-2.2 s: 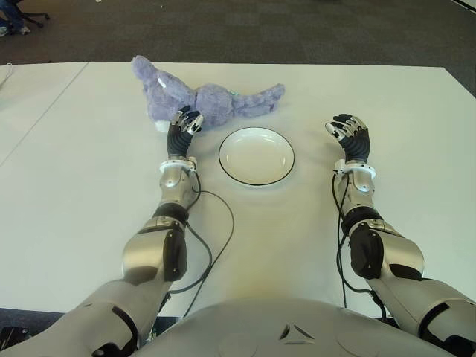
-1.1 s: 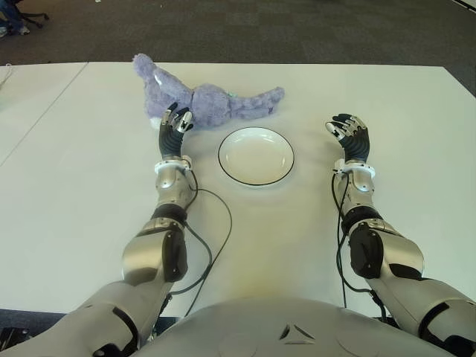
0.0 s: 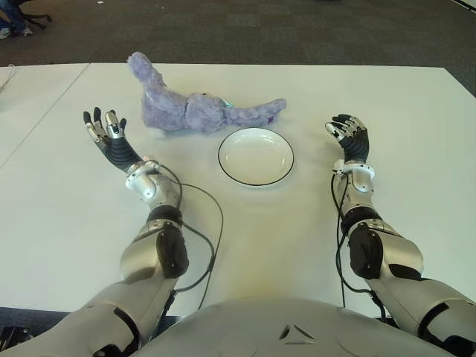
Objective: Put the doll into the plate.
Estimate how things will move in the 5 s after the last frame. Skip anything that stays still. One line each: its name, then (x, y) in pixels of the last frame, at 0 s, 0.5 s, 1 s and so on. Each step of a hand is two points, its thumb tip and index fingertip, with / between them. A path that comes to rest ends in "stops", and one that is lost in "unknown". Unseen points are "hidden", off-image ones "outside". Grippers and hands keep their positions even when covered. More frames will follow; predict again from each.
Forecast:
left robot hand: (112, 112)/(86, 113) (106, 111)/(78, 113) (117, 102)/(82, 101) (139, 102)/(97, 85) (156, 118)/(122, 80) (143, 122)/(124, 79) (125, 139)/(121, 96) (118, 138)/(124, 92) (121, 143)/(132, 99) (121, 122)/(129, 77) (132, 113)/(136, 67)

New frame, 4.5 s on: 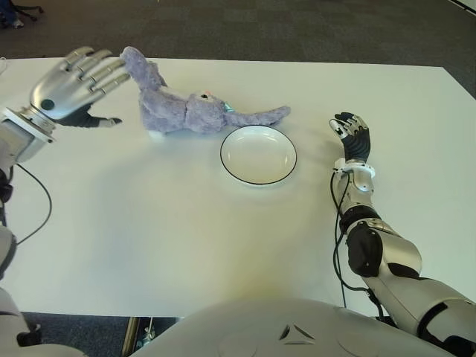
purple plush rabbit doll: (190, 107) (190, 107) (190, 107) (190, 107) (190, 107) (190, 107) (190, 107) (191, 108) (190, 104) (185, 100) (179, 99)
left robot hand: (121, 120)/(129, 76) (133, 112)/(137, 67) (145, 104)/(145, 57) (159, 100)/(158, 56) (185, 115)/(192, 84) (184, 115)/(190, 86) (181, 128)/(185, 98) (180, 132)/(185, 101) (181, 137)/(180, 98) (171, 126)/(177, 97) (166, 123)/(175, 97)

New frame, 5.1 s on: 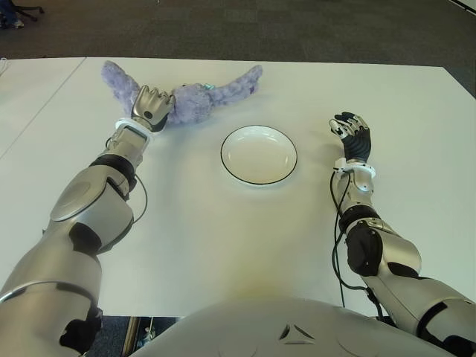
purple plush rabbit doll: (178, 99) (173, 98) (169, 93) (173, 68) (202, 46) (222, 54) (241, 63) (261, 84) (276, 107) (284, 122) (285, 129)
left robot hand: (165, 123)/(174, 97) (161, 121)/(170, 95) (156, 115)/(166, 89) (158, 93)/(167, 63) (175, 76)/(186, 38) (189, 84)/(202, 46) (202, 93)/(218, 53) (219, 112)/(235, 75) (233, 132)/(248, 98) (243, 146)/(257, 114) (244, 151)/(259, 119)

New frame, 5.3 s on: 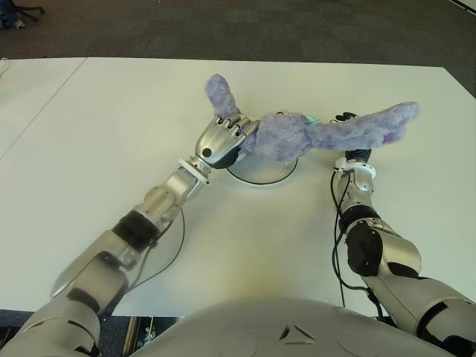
purple plush rabbit doll: (286, 132) (283, 136) (281, 131) (274, 138) (267, 145) (262, 149) stops
white plate with dark rim: (260, 155) (258, 156) (257, 157) (251, 157) (245, 157) stops
left robot hand: (245, 154)/(260, 122) (242, 159)/(255, 126) (245, 169)/(252, 126) (242, 167)/(249, 122) (239, 166)/(245, 117) (237, 163)/(241, 112) (234, 154)/(233, 102) (222, 132)/(210, 73) (209, 135)/(197, 68) (173, 137)/(164, 72) (155, 114)/(137, 64)

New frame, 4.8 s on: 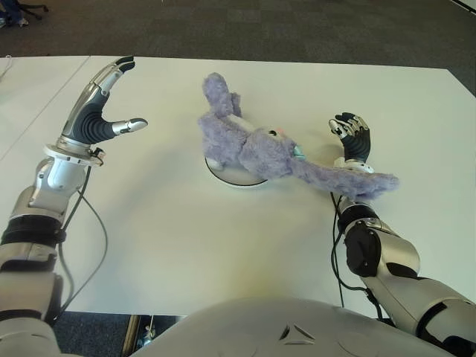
left robot hand: (147, 123)/(135, 64) (167, 100)/(141, 63) (196, 115)/(173, 101) (199, 114)/(176, 103) stops

